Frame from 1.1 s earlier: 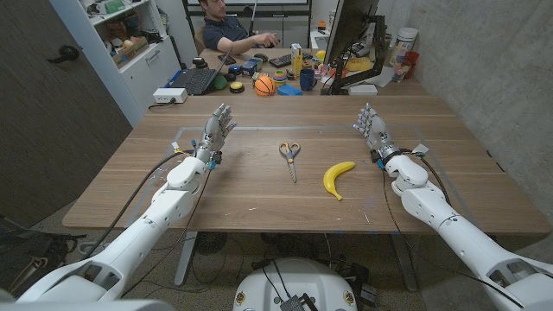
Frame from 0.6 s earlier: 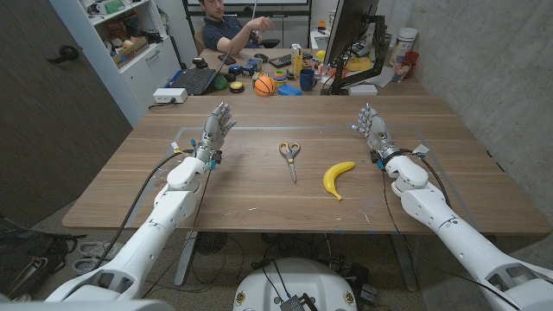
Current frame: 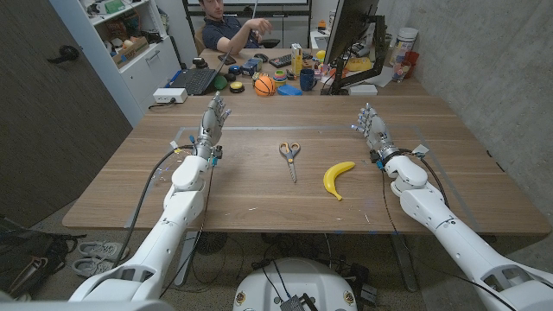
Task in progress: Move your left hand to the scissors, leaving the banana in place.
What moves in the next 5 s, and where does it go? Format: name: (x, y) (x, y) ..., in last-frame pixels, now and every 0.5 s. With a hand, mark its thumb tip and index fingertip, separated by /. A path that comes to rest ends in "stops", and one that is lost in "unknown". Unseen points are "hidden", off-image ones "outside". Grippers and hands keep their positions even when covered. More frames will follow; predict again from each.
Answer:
left robot hand: (231, 111)/(219, 95) (228, 97)/(218, 79) (228, 78)/(220, 62) (239, 64)/(229, 47) (257, 61)/(242, 35) (271, 69)/(258, 33) (284, 80)/(275, 40) (292, 94)/(288, 56) (297, 108)/(298, 74) (299, 119)/(303, 89) (298, 128)/(305, 100)
human hand on the left: (267, 29)/(271, 29) (248, 17)/(252, 18) (226, 13)/(231, 12) stops

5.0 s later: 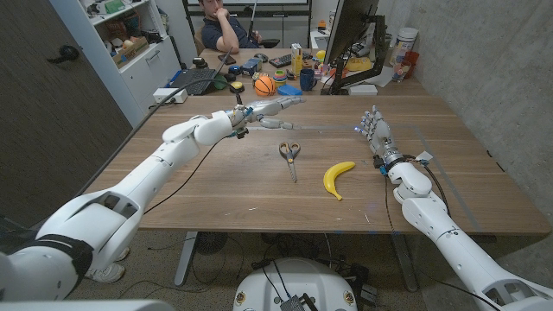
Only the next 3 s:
left robot hand: (298, 128)/(305, 100) (298, 136)/(307, 110) (296, 142)/(308, 118) (293, 148)/(307, 127) (291, 151)/(307, 132) (289, 153)/(306, 136) (288, 154)/(305, 138)
human hand on the left: (222, 13)/(228, 11) (222, 13)/(228, 11) (222, 13)/(228, 11) (222, 13)/(228, 11) (224, 13)/(230, 11) (238, 17)/(244, 17) (267, 44)/(273, 48)

